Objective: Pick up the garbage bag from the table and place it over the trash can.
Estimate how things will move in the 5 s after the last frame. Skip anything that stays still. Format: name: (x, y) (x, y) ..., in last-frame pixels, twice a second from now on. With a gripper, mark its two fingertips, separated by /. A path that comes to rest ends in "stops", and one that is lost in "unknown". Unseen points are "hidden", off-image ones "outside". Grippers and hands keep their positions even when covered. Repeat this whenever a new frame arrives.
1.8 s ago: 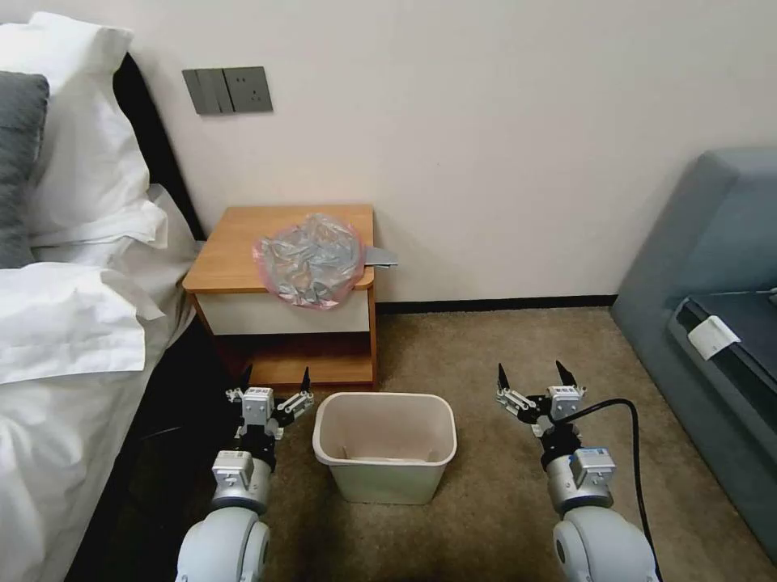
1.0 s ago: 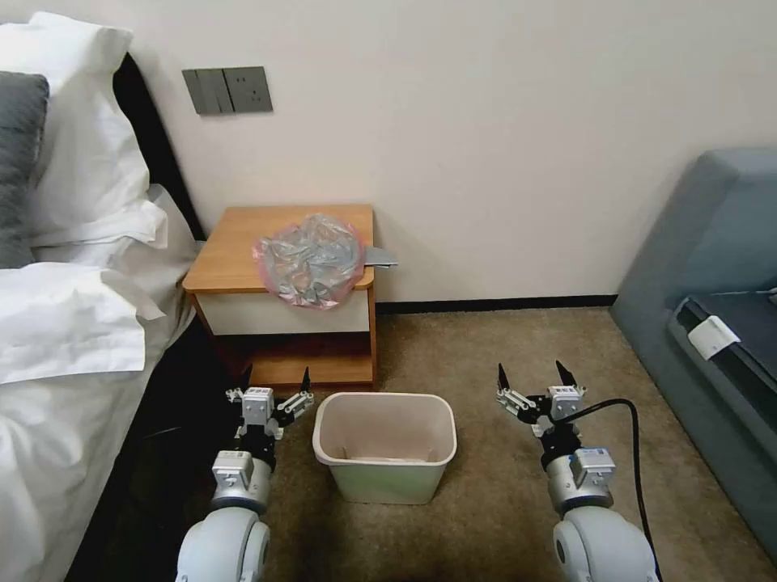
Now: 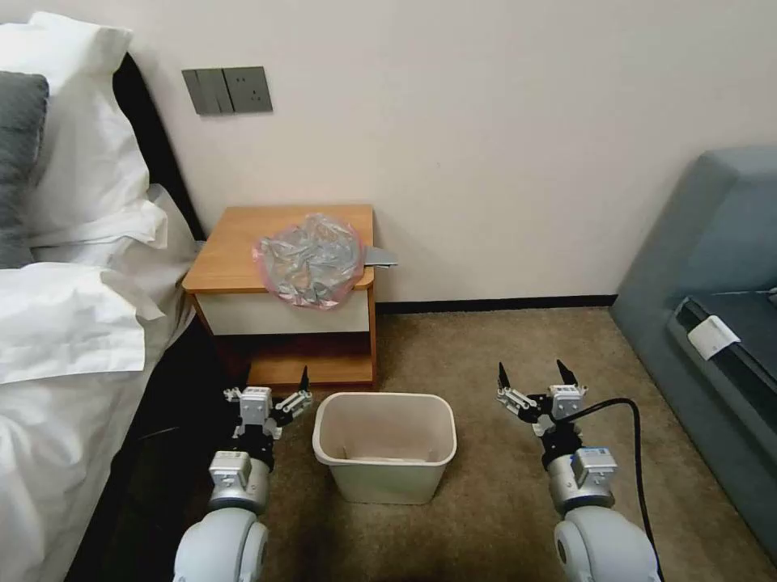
gray garbage bag with red trim: (312, 261) (312, 261) (312, 261) (312, 261) (312, 261) (312, 261) (312, 261) (312, 261) (312, 261) (296, 272) (288, 331)
robot's left gripper: (251, 365)/(306, 367) (207, 345)/(274, 343) (155, 345)/(233, 336) (186, 365)/(257, 356) (182, 370)/(255, 360) (175, 373)/(249, 363) (174, 371)/(249, 362) (173, 370)/(249, 361) (172, 370)/(248, 361) (179, 373)/(253, 364) (187, 372)/(261, 365)
robot's right gripper: (559, 364)/(502, 366) (591, 316)/(521, 318) (578, 328)/(515, 327) (507, 342)/(473, 323) (440, 318)/(438, 280) (408, 300)/(410, 261) (402, 280)/(398, 244) (394, 279)/(389, 249) (386, 265)/(384, 254) (370, 255)/(370, 255) (365, 309)/(365, 309)

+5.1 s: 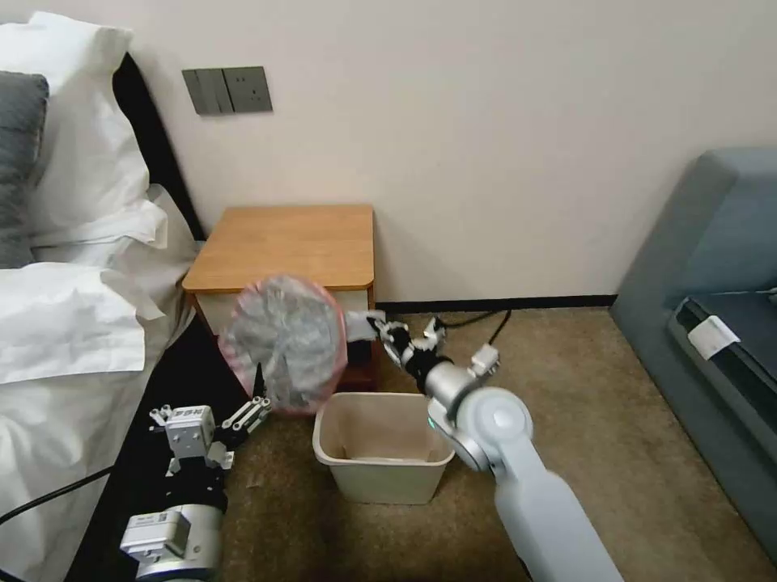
gray garbage bag with red trim: (287, 344) (328, 413) (325, 423) (324, 428) (327, 427) (329, 427) (329, 427) (329, 427) (329, 427) (333, 428) (339, 429)
robot's left gripper: (186, 372)/(260, 365) (188, 370)/(262, 364) (187, 370)/(260, 363) (189, 370)/(260, 362) (188, 370)/(260, 361) (216, 380)/(283, 373) (264, 407)/(321, 403) (274, 409)/(325, 404) (273, 410)/(321, 404) (283, 413)/(324, 408) (294, 414)/(335, 411)
robot's right gripper: (368, 318)/(368, 318) (397, 381)/(397, 381) (400, 399)/(399, 398) (416, 415)/(395, 401) (433, 418)/(392, 398) (436, 400)/(395, 378) (456, 381)/(416, 358) (468, 386)/(428, 361) stops

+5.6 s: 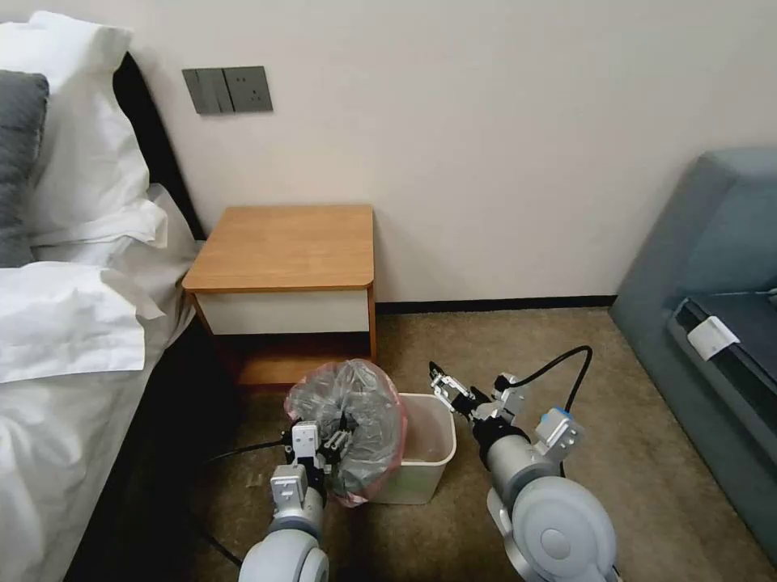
gray garbage bag with red trim: (347, 430) (347, 430) (354, 429) (357, 430) (359, 433) (356, 424) (351, 412) (347, 399) stops
cream plastic trash can: (385, 446) (385, 446) (385, 446) (385, 446) (392, 448) (391, 436) (388, 420) (384, 404) (382, 401) (379, 400) (376, 397)
robot's left gripper: (303, 418)/(344, 414) (294, 408)/(334, 406) (305, 408)/(344, 408) (314, 416)/(348, 416) (330, 421)/(339, 421) (329, 397)/(332, 397) (315, 371)/(319, 371) (315, 371)/(319, 371) (315, 370)/(319, 370) (313, 369)/(316, 369) (306, 369)/(309, 369)
robot's right gripper: (473, 390)/(433, 365) (473, 394)/(433, 369) (474, 395)/(435, 369) (477, 399)/(438, 373) (476, 400)/(436, 374) (443, 377)/(395, 381) (408, 387)/(359, 399) (391, 363)/(344, 376) (370, 365)/(348, 371) (362, 368)/(362, 368) (384, 352)/(384, 352)

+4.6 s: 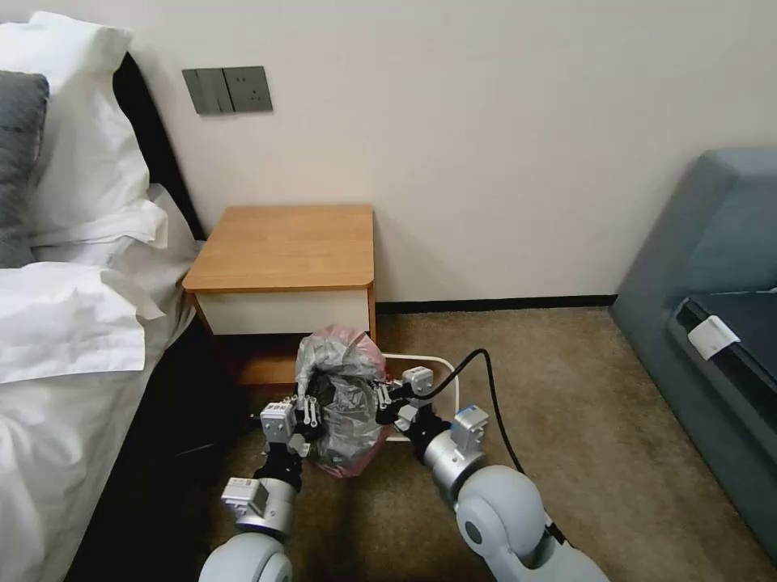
gray garbage bag with red trim: (344, 400) (350, 395) (361, 382) (361, 381) (361, 382) (363, 385) (357, 387) (353, 383) (347, 381) (338, 369) (336, 363)
cream plastic trash can: (379, 400) (375, 397) (375, 397) (369, 394) (364, 392) (359, 391) (350, 388) (348, 386) (340, 382) (329, 369) (328, 362)
robot's left gripper: (311, 369)/(315, 369) (305, 369)/(308, 369) (307, 369)/(310, 369) (302, 365)/(306, 365) (295, 364)/(298, 364) (289, 361)/(292, 361) (280, 360)/(283, 360) (279, 357)/(282, 356) (269, 356)/(272, 356) (254, 355)/(257, 354) (262, 354)/(265, 353)
robot's right gripper: (364, 368)/(364, 368) (392, 344)/(391, 344) (410, 316)/(409, 316) (428, 320)/(428, 320) (435, 316)/(435, 316) (451, 334)/(451, 334) (456, 335)/(445, 342) (483, 336)/(448, 353) (501, 357)/(460, 372) (461, 373)/(435, 351) (444, 360)/(431, 334)

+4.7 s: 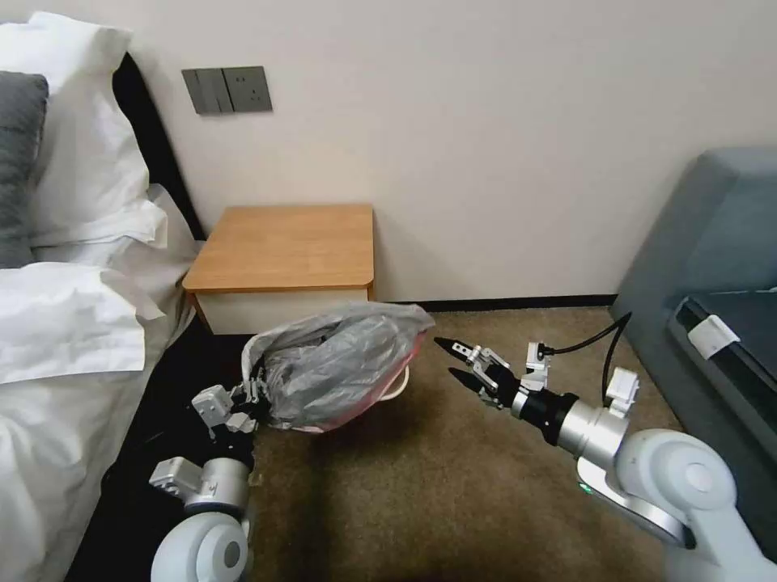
gray garbage bag with red trim: (335, 364) (337, 362) (338, 360) (339, 360) (339, 359) (339, 357) (337, 358) (335, 360) (331, 359) (326, 363) (342, 380)
cream plastic trash can: (327, 363) (329, 361) (332, 360) (333, 360) (333, 359) (326, 358) (326, 358) (329, 358) (325, 357) (321, 362) (339, 379)
robot's left gripper: (256, 354)/(259, 353) (265, 354)/(267, 353) (266, 358)/(269, 357) (266, 358)/(269, 356) (267, 357)/(269, 356) (257, 355)/(260, 354) (259, 354)/(262, 353) (262, 355)/(264, 354) (259, 355)/(261, 354) (248, 356)/(251, 355) (278, 367)/(281, 367)
robot's right gripper: (453, 372)/(439, 341) (437, 355)/(423, 333) (422, 343)/(410, 326) (416, 339)/(411, 332) (414, 336)/(414, 335) (427, 358)/(427, 358) (425, 372)/(425, 372) (425, 369)/(425, 369) (422, 373)/(419, 373) (464, 369)/(442, 371) (399, 334)/(369, 371)

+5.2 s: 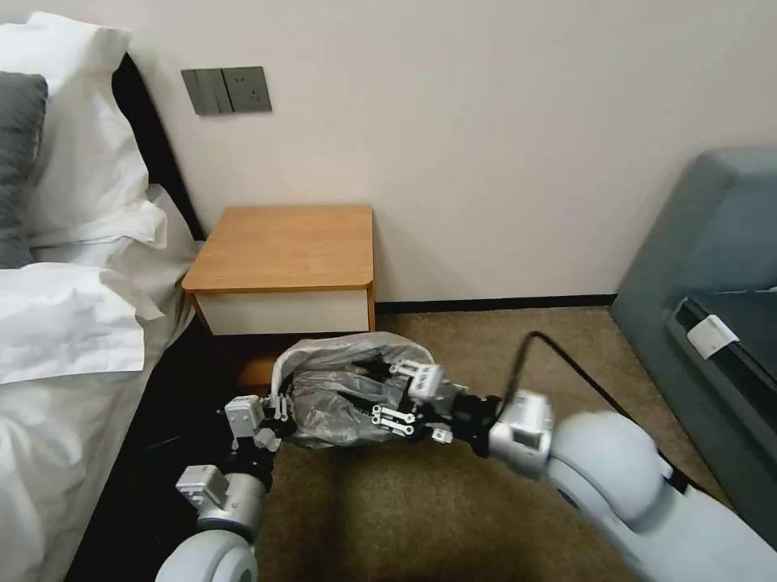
gray garbage bag with red trim: (353, 389) (360, 394) (368, 394) (377, 393) (382, 393) (383, 394) (377, 394) (360, 391) (356, 402) (362, 424) (370, 452)
cream plastic trash can: (352, 388) (360, 393) (368, 393) (377, 392) (381, 393) (381, 394) (373, 394) (357, 391) (353, 402) (358, 424) (367, 453)
robot's left gripper: (287, 370)/(290, 369) (293, 369)/(297, 369) (299, 366)/(302, 366) (309, 364)/(312, 364) (314, 365)/(317, 365) (317, 365)/(320, 365) (311, 367)/(314, 367) (291, 367)/(294, 367) (278, 378)/(281, 378) (288, 408)/(291, 407) (303, 445)/(305, 444)
robot's right gripper: (359, 365)/(344, 395) (341, 389)/(341, 389) (340, 380)/(340, 380) (335, 389)/(335, 389) (350, 387)/(350, 387) (354, 386)/(354, 386) (351, 384)/(351, 385) (337, 383)/(337, 383) (367, 369)/(366, 369) (471, 340)/(449, 351) (539, 361)/(480, 378)

